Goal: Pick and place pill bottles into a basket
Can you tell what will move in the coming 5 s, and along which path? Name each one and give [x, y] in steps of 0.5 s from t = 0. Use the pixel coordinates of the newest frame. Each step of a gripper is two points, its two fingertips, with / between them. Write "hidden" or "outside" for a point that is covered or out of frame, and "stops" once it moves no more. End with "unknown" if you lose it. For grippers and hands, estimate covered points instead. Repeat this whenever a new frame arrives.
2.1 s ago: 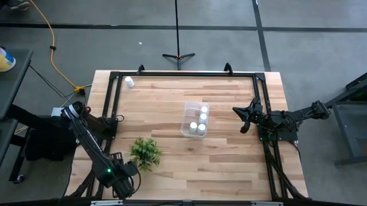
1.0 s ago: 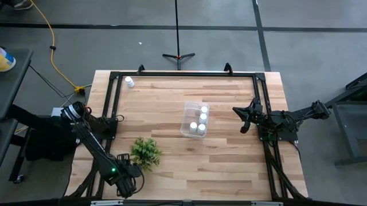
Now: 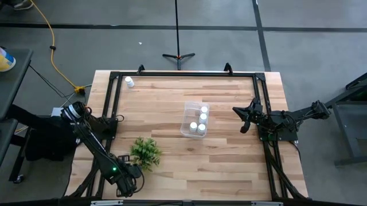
white pill bottle: hidden hidden hidden [168, 139] [187, 117] [196, 109] hidden hidden hidden hidden hidden
robot's left gripper: [127, 174]/[127, 184] [126, 178]/[125, 188] [146, 162]/[144, 171] [166, 132]/[166, 141] [185, 114]/[186, 122] [199, 104]/[200, 112] [198, 102]/[198, 110] [195, 106]/[195, 114] [191, 107]/[191, 115] stops

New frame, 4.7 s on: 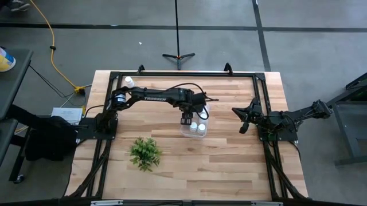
robot's left gripper: [191, 107]/[190, 114] [191, 105]/[190, 115] [190, 103]/[189, 113] [194, 95]/[194, 106] [180, 72]/[185, 83] [163, 57]/[172, 66] [154, 72]/[163, 80] [126, 82]/[137, 84] [128, 76]/[137, 74] [127, 76]/[136, 73] [125, 78]/[135, 76]

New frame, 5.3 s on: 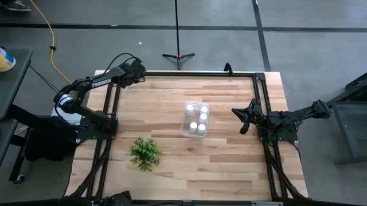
white pill bottle: [130, 82] [130, 82] hidden hidden hidden hidden hidden hidden hidden [148, 83] [152, 84]
robot's left gripper: [125, 80]/[133, 78] [125, 80]/[133, 78] [122, 81]/[134, 79] [124, 82]/[136, 80] [125, 80]/[135, 78] [126, 81]/[135, 80] [127, 81]/[134, 80] [131, 82]/[138, 82] [137, 81]/[140, 82] [143, 80]/[150, 80] [147, 84]/[158, 81]

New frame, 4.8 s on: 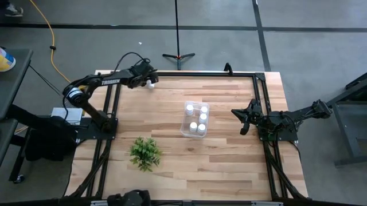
white pill bottle: [150, 84] [154, 84] [153, 85] [149, 88] [155, 88] [162, 89] [178, 96] hidden hidden hidden hidden
robot's left gripper: [141, 82]/[153, 79] [150, 84]/[160, 81] [150, 84]/[159, 83] [147, 87]/[154, 87] [148, 90]/[154, 91] [156, 89]/[161, 92] [174, 93]/[178, 99] [183, 108]/[185, 115] [183, 111]/[184, 119] [184, 113]/[185, 121] [187, 110]/[188, 118]

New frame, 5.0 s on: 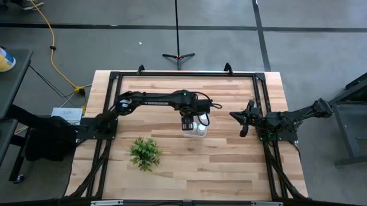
robot's left gripper: [187, 110]/[188, 118] [186, 111]/[186, 119] [183, 113]/[182, 120] [182, 112]/[182, 121] [182, 112]/[181, 121] [191, 107]/[191, 115] [216, 116]/[216, 117] [187, 121]/[187, 122] [154, 120]/[154, 121] [144, 117]/[144, 118] [144, 120]/[144, 121]

